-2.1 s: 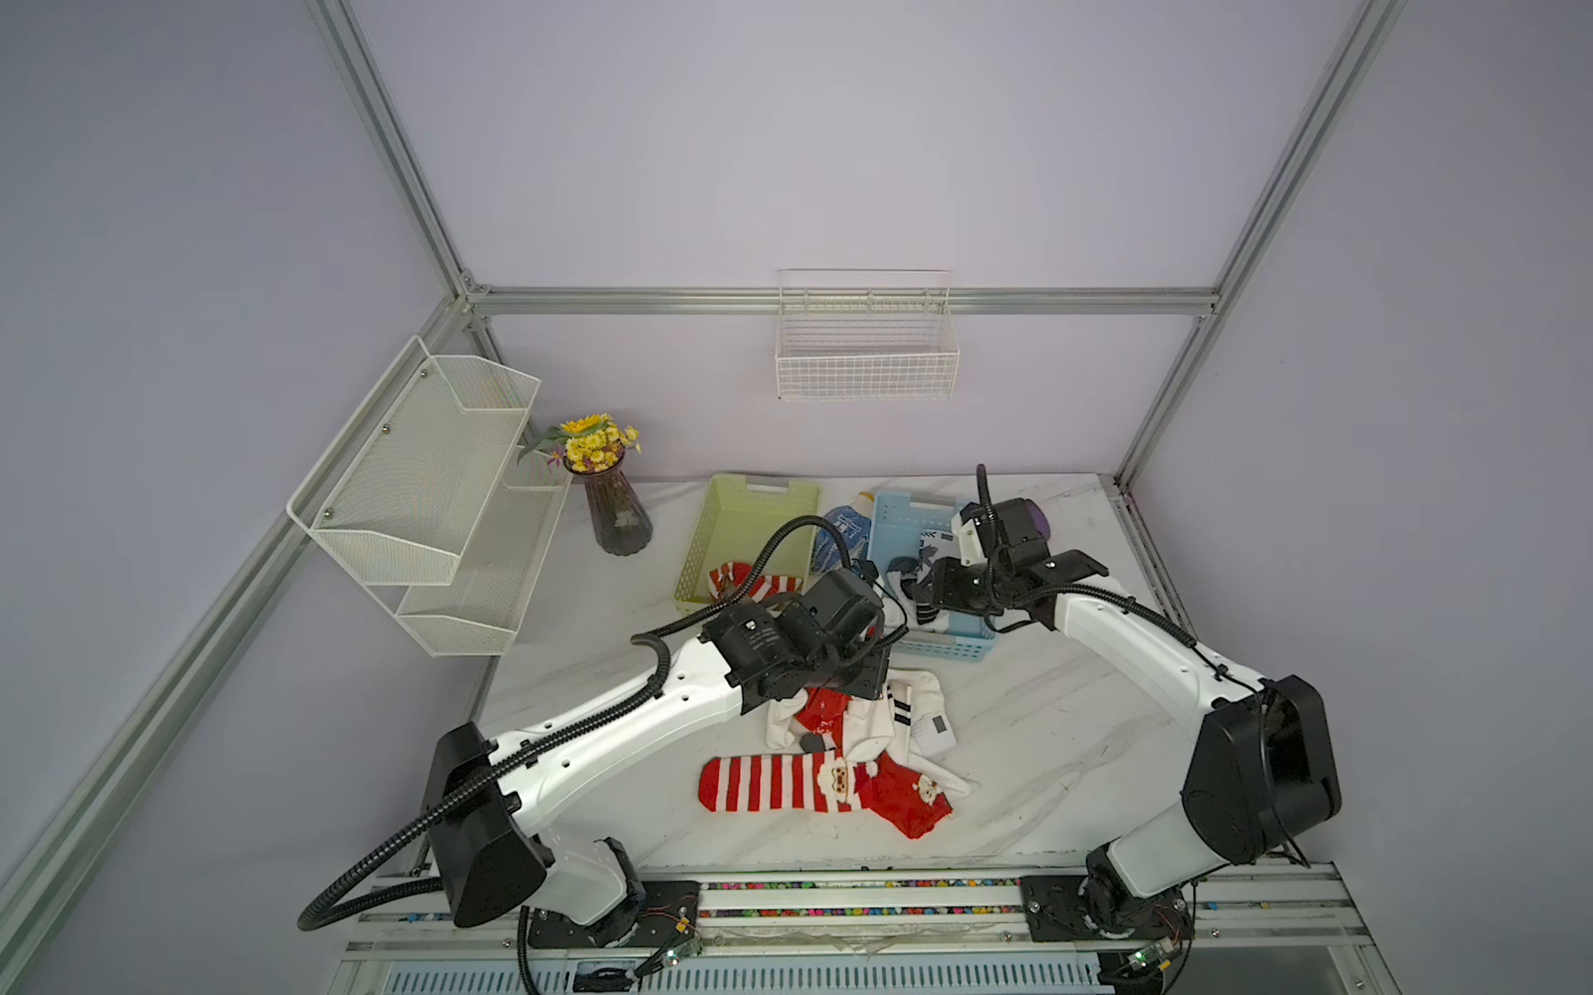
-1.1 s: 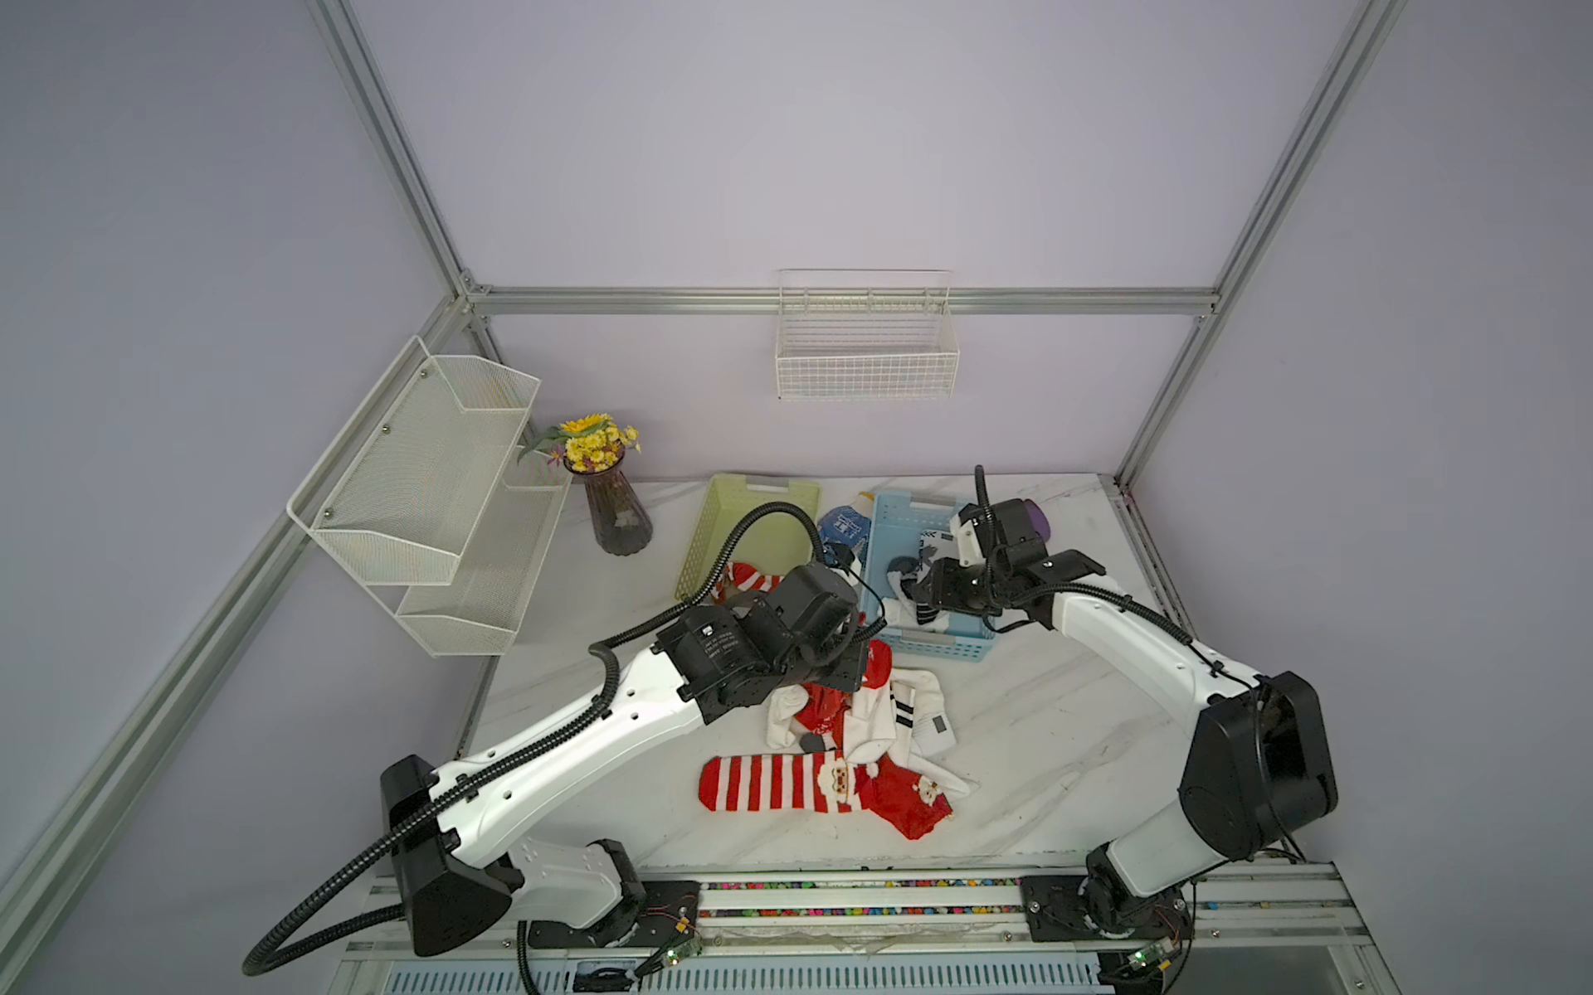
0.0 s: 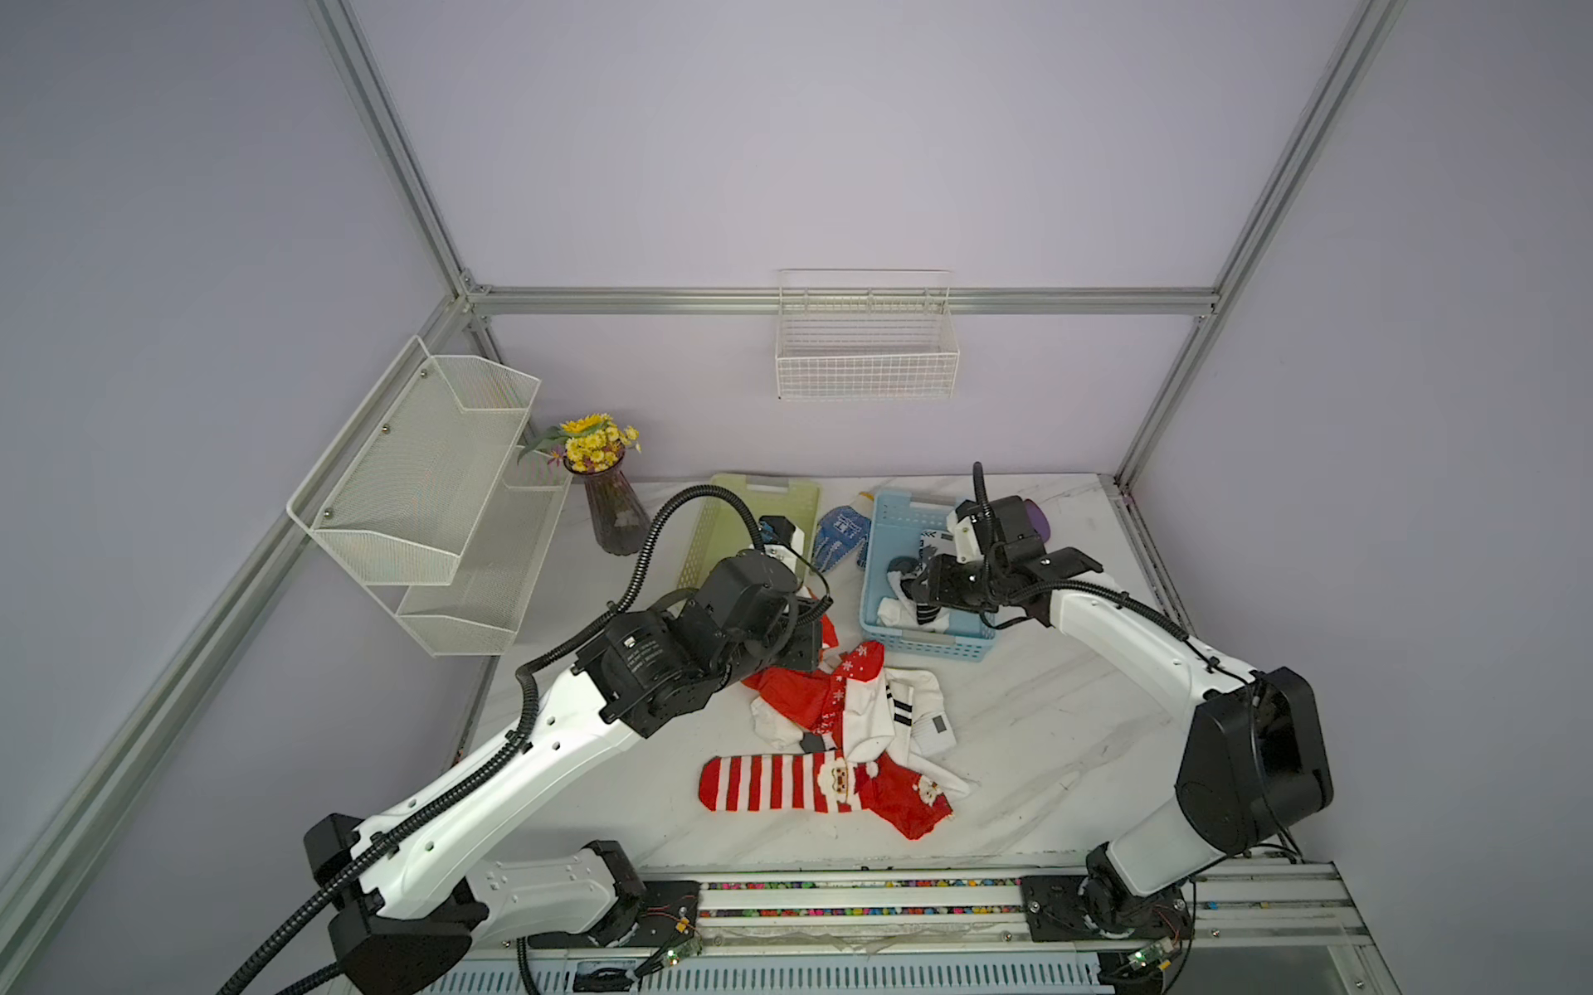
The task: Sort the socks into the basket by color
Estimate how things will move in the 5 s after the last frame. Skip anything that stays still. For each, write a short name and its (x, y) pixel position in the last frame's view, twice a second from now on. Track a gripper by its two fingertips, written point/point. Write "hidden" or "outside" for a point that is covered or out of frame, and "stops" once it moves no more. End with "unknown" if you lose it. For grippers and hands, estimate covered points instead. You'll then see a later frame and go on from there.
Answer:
red sock with white trim: (819, 637) (784, 592) (769, 542) (792, 512) (774, 515) (757, 535) (752, 545) stops
robot's left gripper: (813, 614)/(816, 614) (782, 563)/(785, 563) (770, 511)/(772, 511) (789, 489)/(791, 488) (763, 492)/(765, 492) (744, 515)/(747, 515) (737, 541)/(746, 540) (726, 544)/(751, 540) (725, 526)/(760, 522) (719, 510)/(757, 506) (711, 534)/(751, 531)
robot's right gripper: (913, 587)/(935, 592) (913, 586)/(935, 591) (912, 581)/(935, 587) (911, 582)/(934, 587) (911, 583)/(934, 588) (911, 583)/(934, 588) (910, 584)/(933, 589) (909, 586)/(932, 592) (901, 597)/(924, 602) (882, 631)/(907, 632) (868, 707)/(896, 705)

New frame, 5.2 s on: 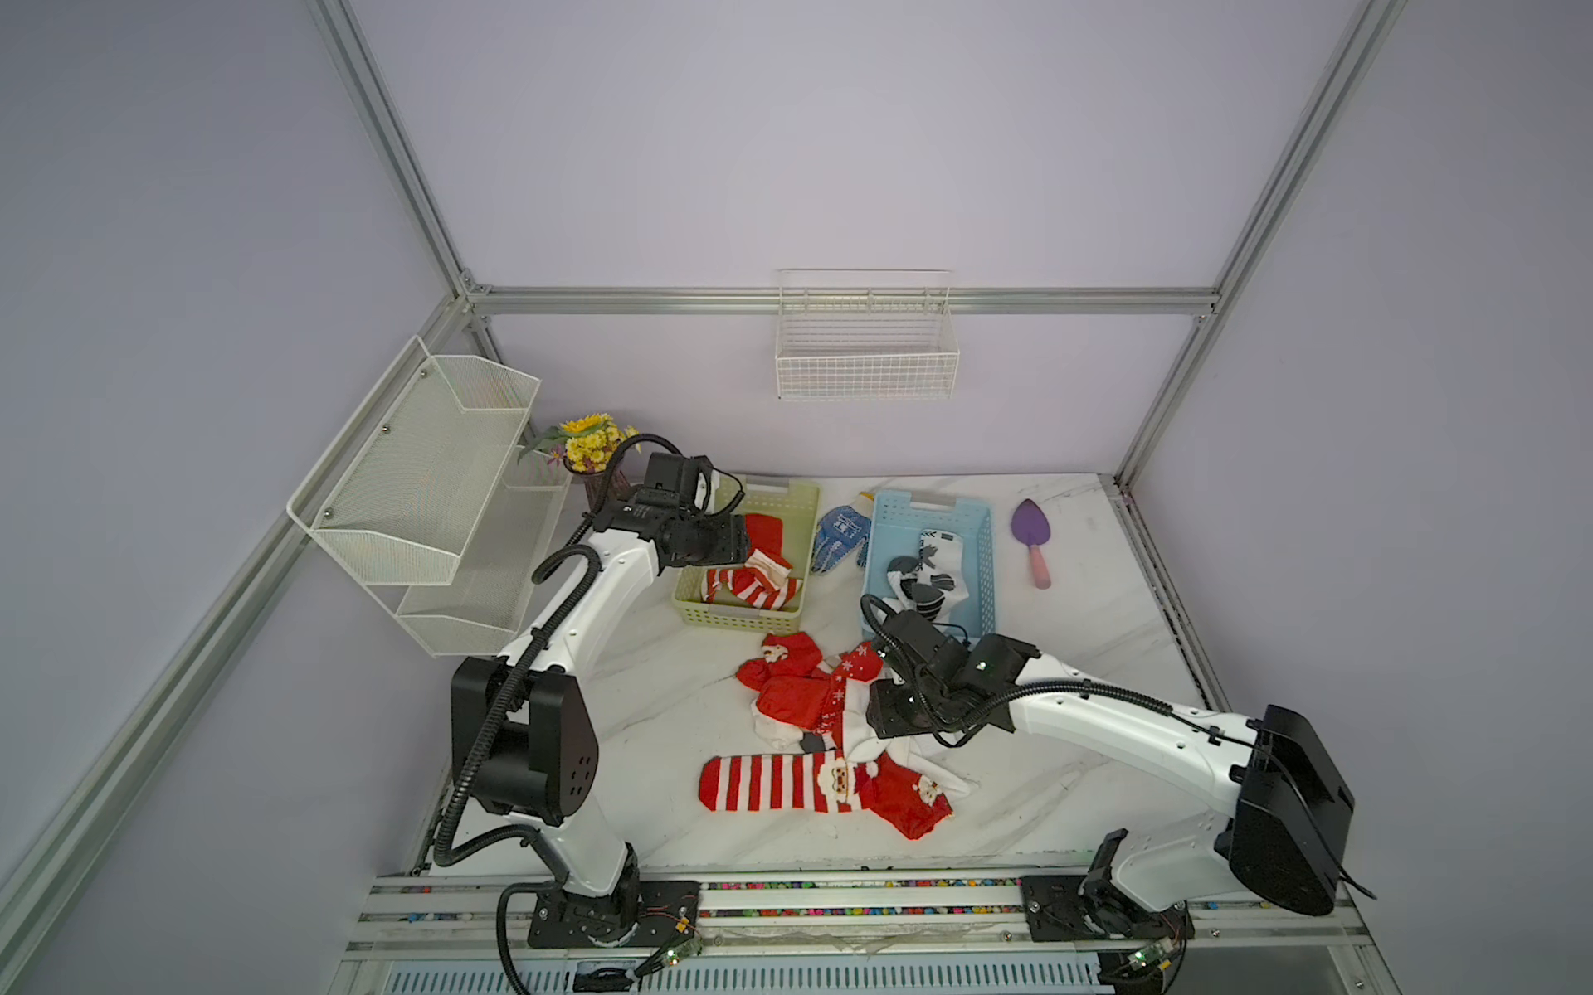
white sock with black stripes: (869, 719) (869, 719) (869, 719) (869, 719) (867, 716) (862, 708) (848, 708) (822, 713) (807, 710) (813, 704) (818, 696)
red Christmas sock: (819, 687) (819, 687) (819, 687) (819, 687) (817, 687) (813, 687) (805, 686) (791, 683) (787, 679) (788, 674) (794, 664)
robot's right gripper: (868, 719)/(897, 717) (873, 727)/(897, 725) (871, 721)/(886, 720) (874, 721)/(884, 720) (881, 718)/(884, 718) (860, 700)/(863, 700) (851, 703)/(855, 702) (811, 712)/(815, 711) (788, 714)/(799, 712) (806, 700)/(828, 695) (812, 708)/(840, 702)

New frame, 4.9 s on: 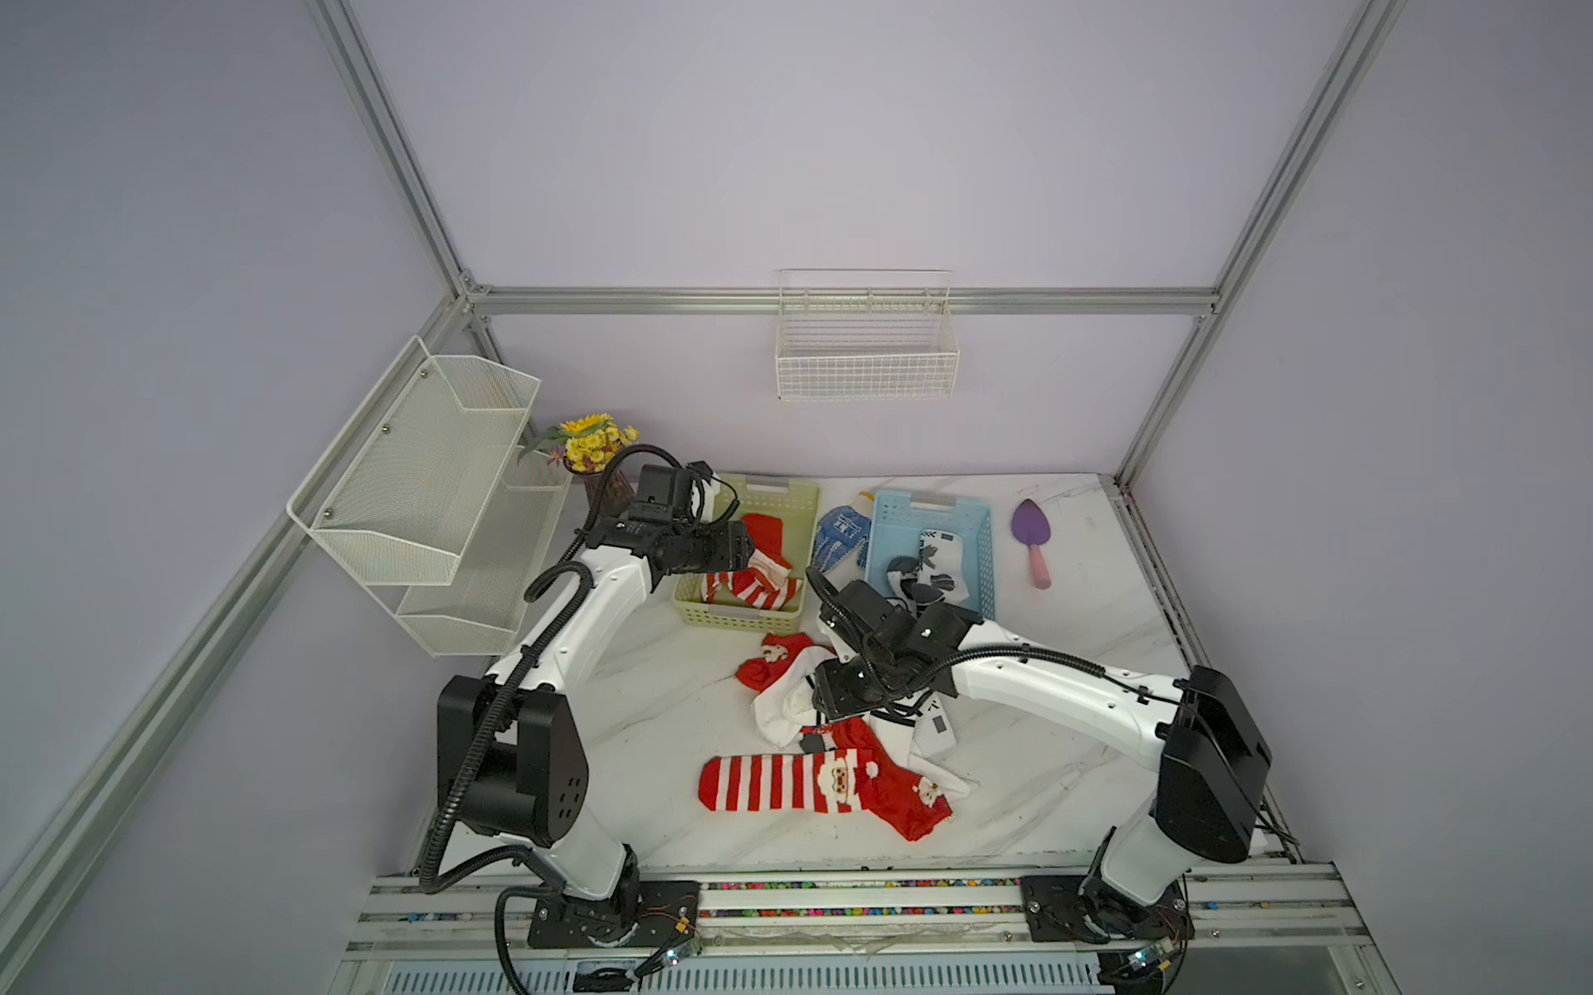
white sock with black stripes: (819, 696) (816, 694) (816, 694) (814, 678) (804, 649) (829, 597) (884, 545) (896, 549) (909, 554) stops
robot's right gripper: (813, 706)/(840, 700) (807, 704)/(838, 696) (820, 705)/(833, 701) (827, 685)/(829, 684) (821, 646)/(822, 646) (849, 593)/(850, 593) (903, 546)/(904, 545) (929, 543)/(930, 543) (942, 545)/(944, 545) (933, 551)/(935, 551) (922, 553)/(923, 553)

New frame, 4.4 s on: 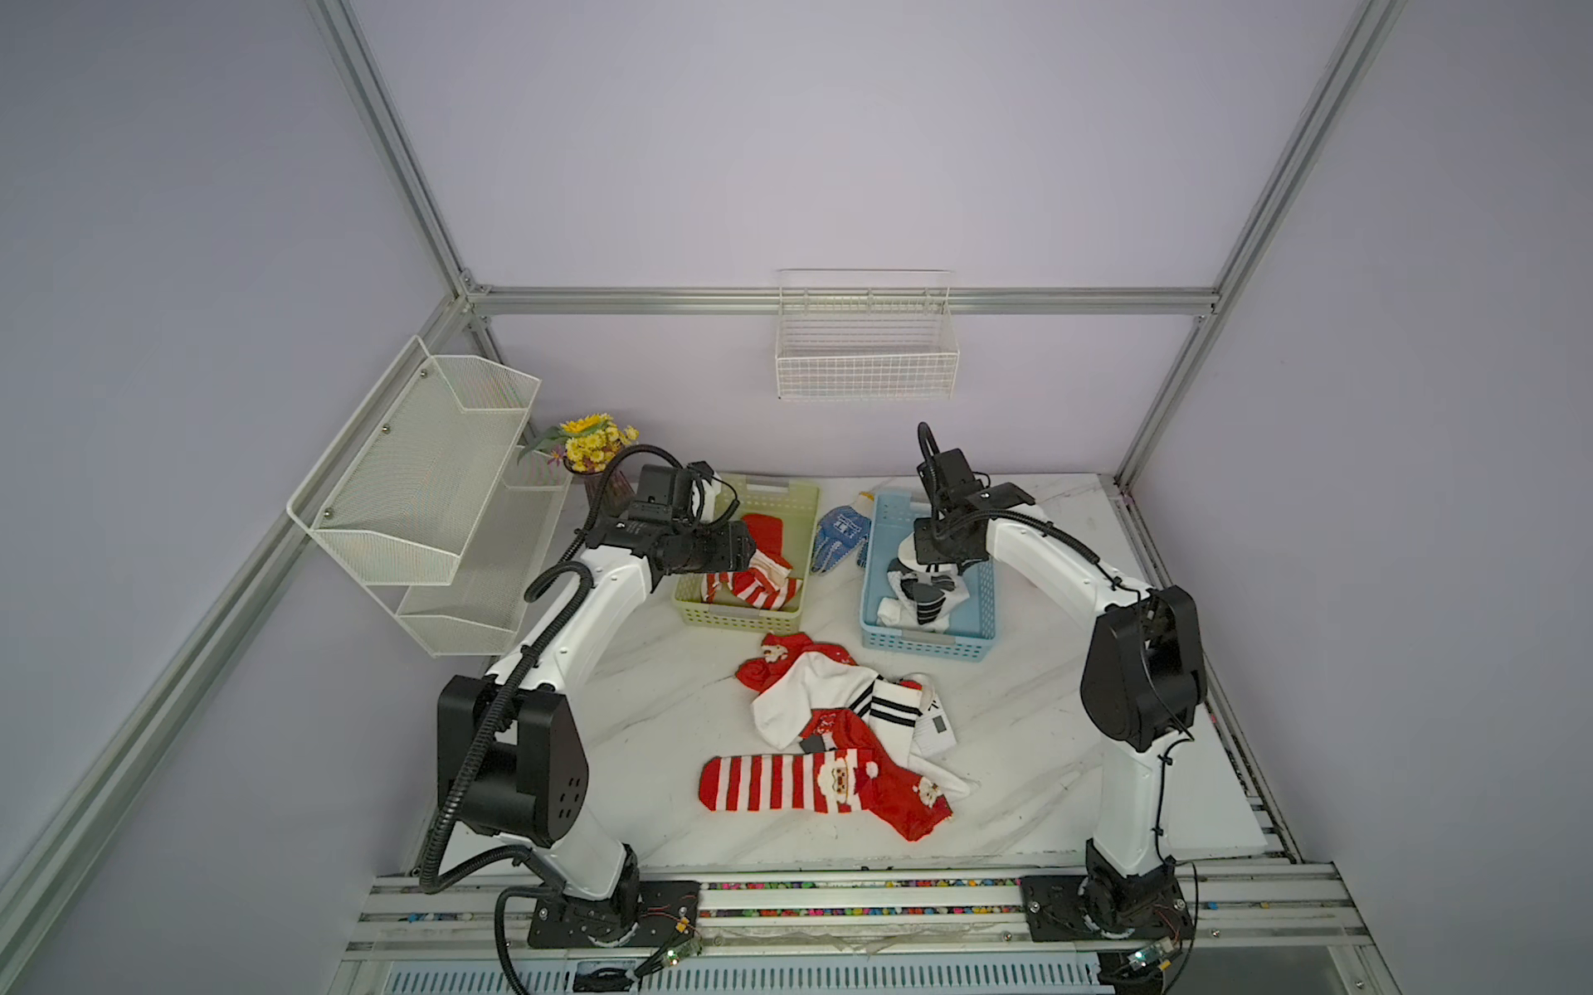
robot's left gripper: (715, 550)/(755, 547) (715, 550)/(755, 547) (715, 550)/(755, 547) (715, 550)/(755, 547) (712, 555)/(753, 552) (701, 560)/(750, 559) (698, 674)/(755, 669) (691, 759)/(749, 747) (685, 802)/(738, 786) (692, 803)/(744, 788) (702, 793)/(748, 781)
robot's right gripper: (937, 549)/(938, 549) (924, 552)/(925, 552) (916, 555)/(919, 555) (908, 560)/(923, 560) (913, 559)/(936, 560) (917, 562)/(942, 564) (919, 567)/(945, 569) stops

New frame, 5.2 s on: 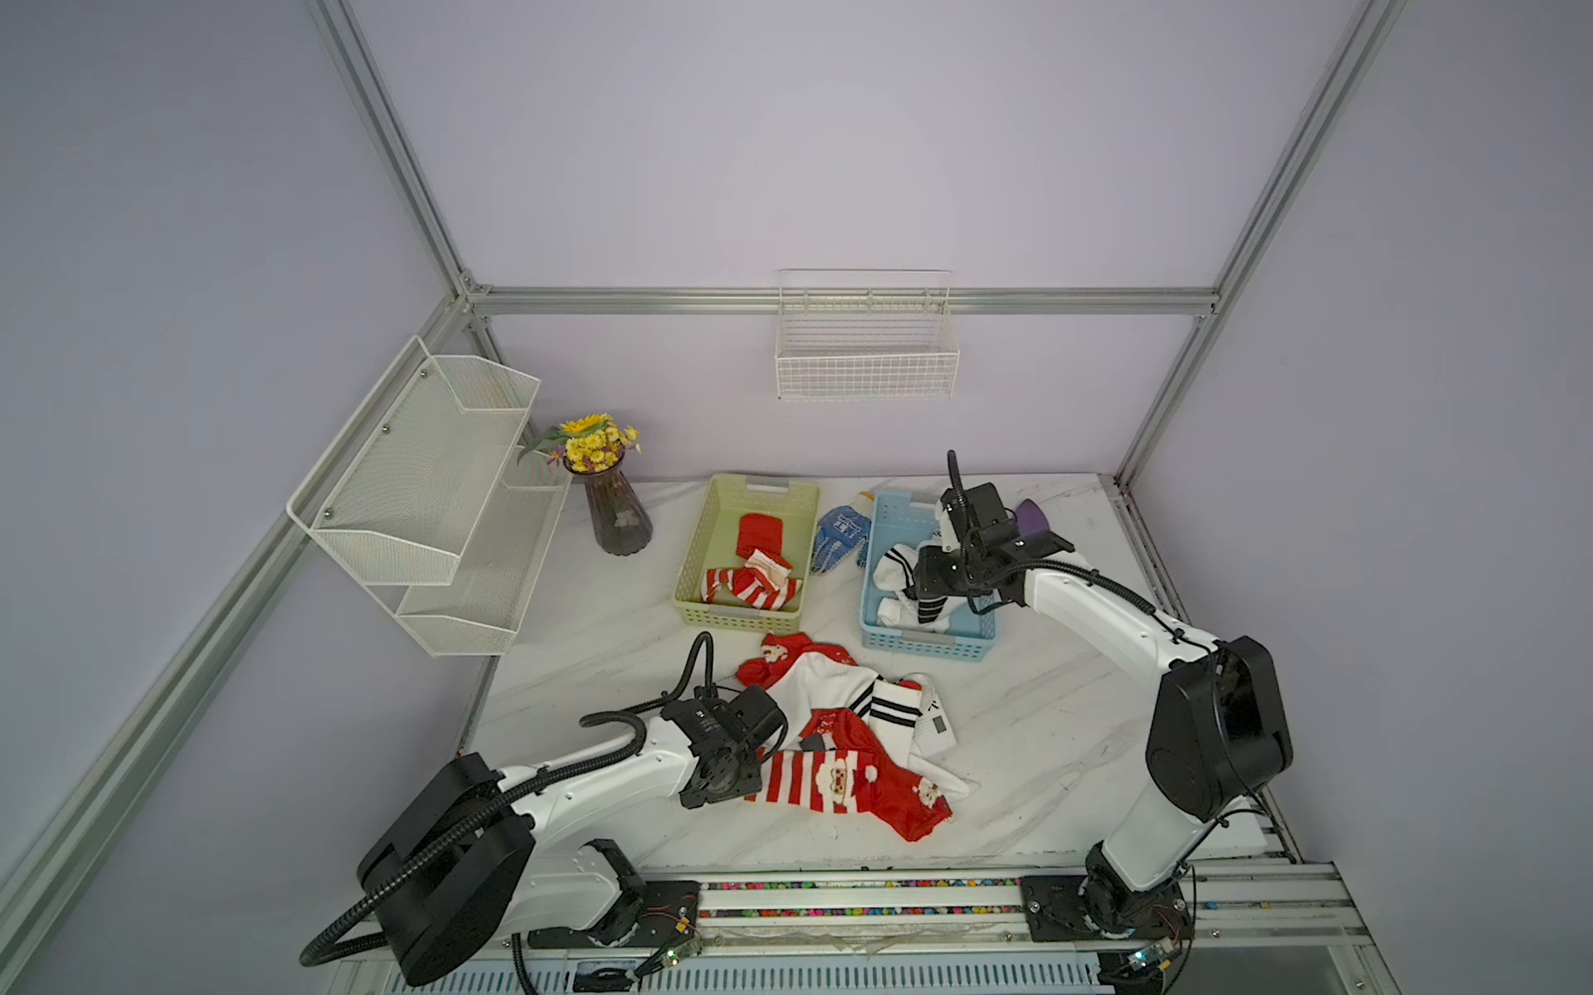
red and white striped Santa sock: (789, 781) (788, 782) (786, 783) (782, 781) (765, 724) (755, 659) (768, 570) (778, 529) (794, 528) (784, 537) (775, 544)
robot's left gripper: (707, 789)/(742, 779) (721, 782)/(730, 780) (721, 787)/(722, 787) (718, 759)/(719, 759) (730, 692)/(731, 692) (750, 607)/(752, 607) (760, 513)/(761, 514) (774, 477)/(776, 477) (793, 479)/(794, 479) (773, 490)/(774, 490) (760, 509)/(761, 509)

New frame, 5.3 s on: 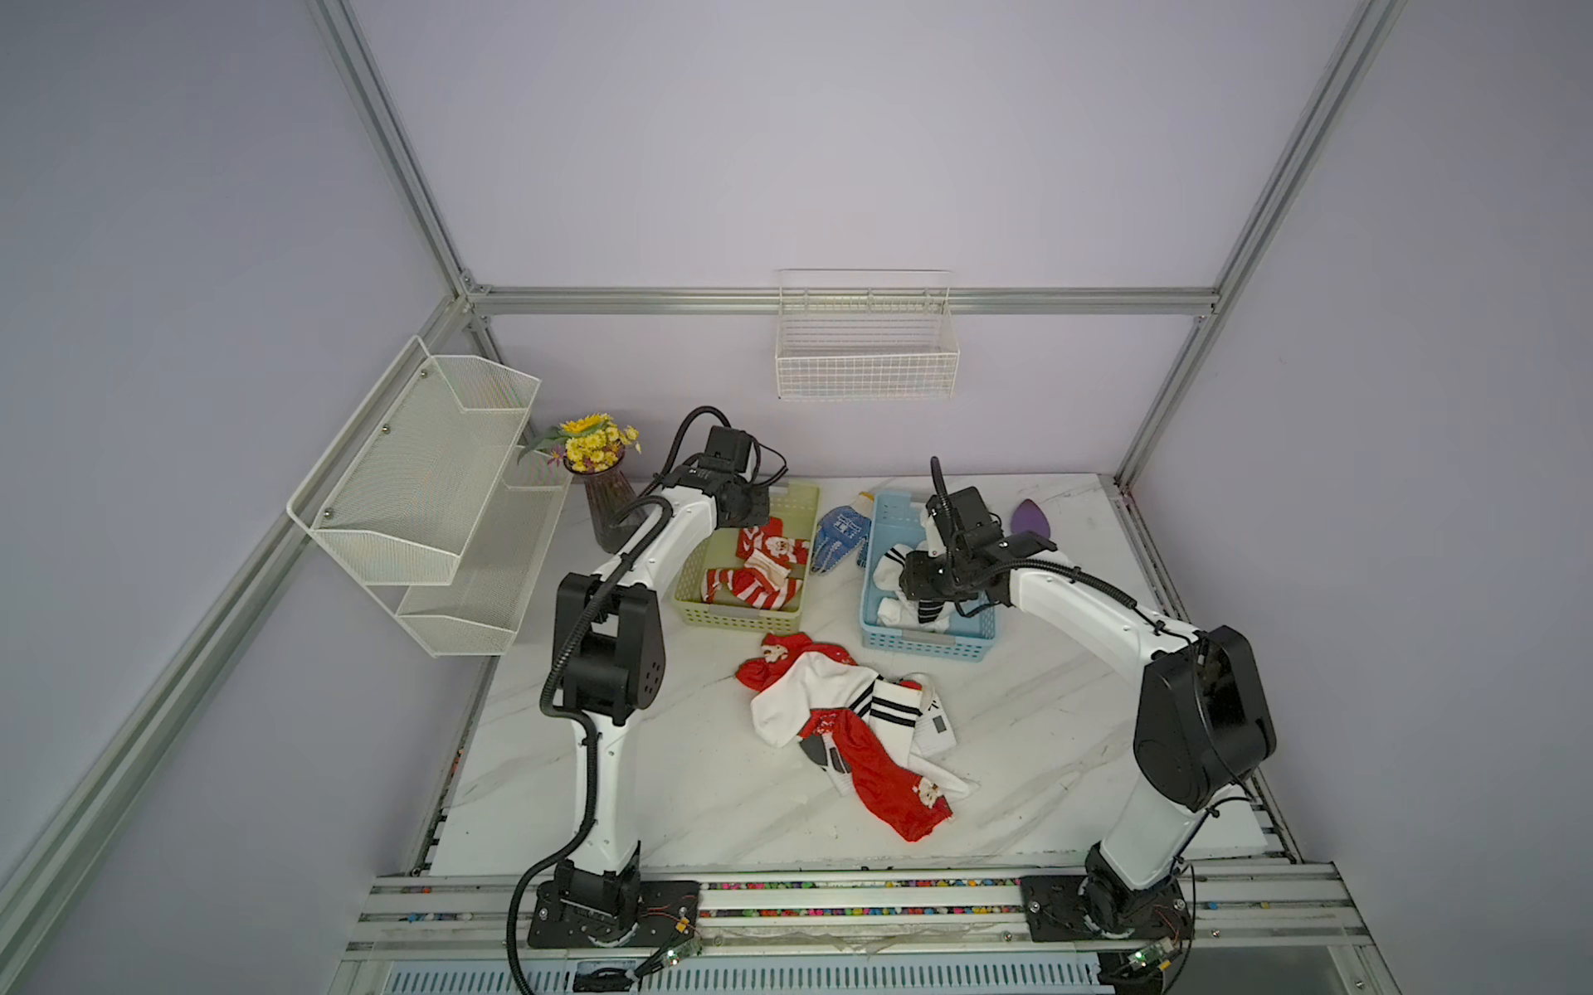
robot's left gripper: (750, 510)/(751, 510) (738, 524)/(754, 524) (739, 529)/(765, 528) (753, 531)/(779, 528) (748, 528)/(776, 526) (739, 536)/(769, 534) (728, 553)/(759, 551) (675, 561)/(708, 554) stops
robot's right gripper: (898, 583)/(923, 584) (895, 586)/(920, 588) (894, 587)/(920, 589) (897, 590)/(923, 592) (890, 611)/(916, 611) (898, 644)/(926, 643) (861, 692)/(890, 686) (768, 741)/(796, 725) (745, 739)/(772, 720) (759, 736)/(776, 723) (766, 725)/(771, 720)

